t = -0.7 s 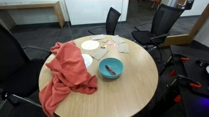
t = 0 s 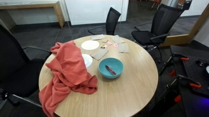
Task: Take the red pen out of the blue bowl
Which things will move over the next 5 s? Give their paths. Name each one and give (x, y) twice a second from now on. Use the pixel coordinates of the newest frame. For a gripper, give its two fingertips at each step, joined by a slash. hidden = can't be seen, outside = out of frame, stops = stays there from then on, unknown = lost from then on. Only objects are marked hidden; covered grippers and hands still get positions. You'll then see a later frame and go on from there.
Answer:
gripper: (184, 9)/(184, 10) (167, 16)/(162, 19) (150, 29)/(143, 33) (138, 36)/(130, 41) (134, 38)/(127, 43) (131, 39)/(123, 44) (123, 46)/(115, 51) (118, 56)/(110, 63) (115, 59)/(108, 66) (115, 62)/(108, 70) (115, 65)/(109, 73)

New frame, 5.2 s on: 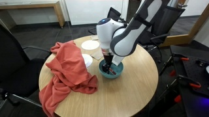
red pen: (111, 70) (111, 70) (111, 69) (108, 65) (111, 60) (121, 54) (131, 48) (133, 51) (134, 54) (131, 59) (128, 62)
gripper: (115, 65)/(108, 73) (113, 67)/(108, 73) (110, 68)/(109, 70) (106, 66)/(104, 67) (103, 55)/(102, 56) (113, 45)/(111, 46) (128, 46)/(126, 47) (134, 48)/(133, 49) (132, 53)/(131, 54) (130, 58)/(129, 58) (129, 56)/(124, 59)

